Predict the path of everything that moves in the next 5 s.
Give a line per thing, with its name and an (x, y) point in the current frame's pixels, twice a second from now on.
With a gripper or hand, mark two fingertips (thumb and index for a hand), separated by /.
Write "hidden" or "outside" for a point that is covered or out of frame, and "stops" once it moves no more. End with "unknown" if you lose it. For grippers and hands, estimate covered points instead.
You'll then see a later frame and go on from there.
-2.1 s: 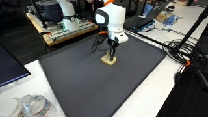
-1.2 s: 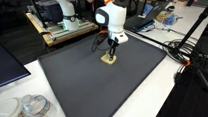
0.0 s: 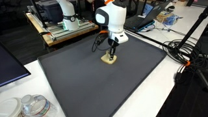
human hand: outside outside outside outside outside outside outside outside (113, 3)/(111, 5) (110, 3)/(108, 7) (103, 2)/(102, 7)
gripper: (112, 58)/(112, 58) (111, 58)/(112, 54) (110, 56)/(112, 49) (110, 53)/(112, 46) (114, 49)/(118, 43) (120, 42)/(123, 40) (120, 38)/(123, 39) (123, 41)/(125, 41) (125, 47)/(128, 44) (124, 52)/(129, 47) (120, 59)/(126, 50)

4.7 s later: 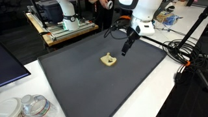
human hand: (108, 3)/(107, 8) (99, 2)/(98, 7) outside outside outside outside outside outside outside outside (97, 1)/(94, 2)
gripper: (123, 55)/(128, 48) (117, 62)/(123, 52) (111, 66)/(116, 54) (105, 69)/(111, 57) (100, 67)/(106, 56) (95, 62)/(101, 52) (89, 55)/(97, 46) (91, 47)/(100, 39) (98, 40)/(106, 34) (100, 36)/(108, 32) (109, 23)/(116, 22)

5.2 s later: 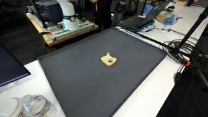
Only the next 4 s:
gripper: (113, 20)/(119, 20) (119, 25)/(125, 24) (121, 35)/(128, 33) (119, 42)/(128, 38) (114, 48)/(124, 43) (106, 53)/(117, 48) (99, 46)/(109, 41) (94, 37)/(103, 32) (93, 34)/(101, 29)

